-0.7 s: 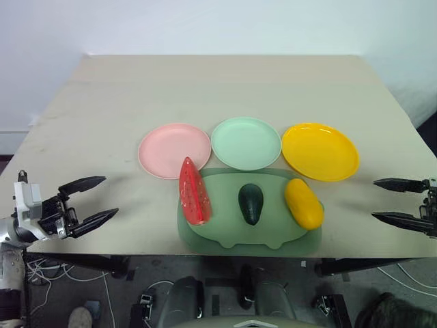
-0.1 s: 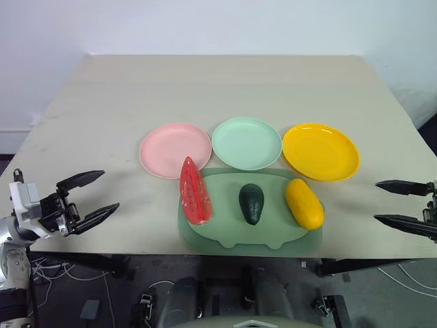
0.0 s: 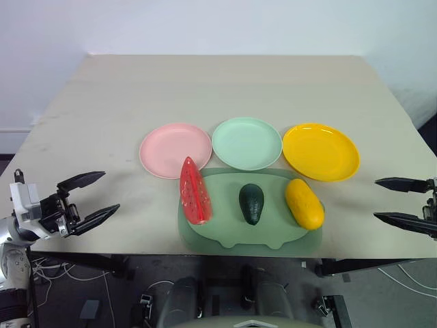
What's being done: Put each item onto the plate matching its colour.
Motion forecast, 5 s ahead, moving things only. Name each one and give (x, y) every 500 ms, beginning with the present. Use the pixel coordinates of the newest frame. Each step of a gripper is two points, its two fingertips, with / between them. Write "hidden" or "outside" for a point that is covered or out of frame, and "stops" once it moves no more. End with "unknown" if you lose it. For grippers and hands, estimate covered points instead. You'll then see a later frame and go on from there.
yellow mango: (305, 204) (305, 204) (305, 204) (306, 194) (309, 177) (315, 147) stops
dark green avocado: (251, 203) (251, 203) (251, 203) (251, 203) (250, 203) (249, 204) (249, 204) (249, 204) (248, 202) (247, 200) (246, 157)
left gripper: (106, 173)/(120, 205) (110, 172)/(123, 204) (113, 172)/(126, 204) (117, 171)/(131, 203) (119, 170)/(133, 201) (121, 169)/(135, 200) (124, 169)/(138, 199) (127, 168)/(140, 199) (128, 168)/(141, 200) (128, 169)/(141, 200) (133, 168)/(145, 200)
right gripper: (374, 182)/(373, 214) (344, 183)/(336, 207) (314, 184)/(300, 201) (310, 181)/(291, 195) (310, 168)/(289, 181) (309, 143)/(294, 151) (288, 154)/(272, 166) (266, 167)/(248, 182) (256, 179)/(241, 192) (246, 191)/(234, 202) (244, 150)/(234, 159)

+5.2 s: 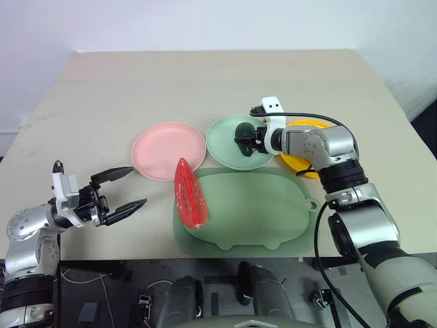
yellow mango: (315, 147) (317, 147) (323, 149) (323, 149) (328, 151) stops
dark green avocado: (246, 139) (233, 142) (225, 145) (230, 144) (238, 143) stops
red watermelon slice: (191, 195) (193, 194) (195, 193) (195, 193) (199, 191) (197, 174) (195, 158) (182, 143) (170, 148) (186, 145) (186, 145)
left gripper: (135, 168)/(147, 200) (161, 159)/(162, 193) (192, 149)/(181, 185) (211, 168)/(190, 198) (213, 186)/(188, 211) (207, 168)/(192, 195) (201, 151)/(195, 178) (186, 136)/(187, 163) (173, 138)/(173, 163) (178, 133)/(174, 159) (160, 106)/(165, 136)
right gripper: (244, 133)/(234, 140) (286, 143)/(274, 162) (326, 167)/(315, 199) (338, 186)/(327, 221) (337, 184)/(320, 216) (331, 179)/(314, 211) (326, 175)/(309, 205) (318, 172)/(302, 203) (313, 174)/(298, 205) (312, 176)/(297, 206) (313, 173)/(298, 202)

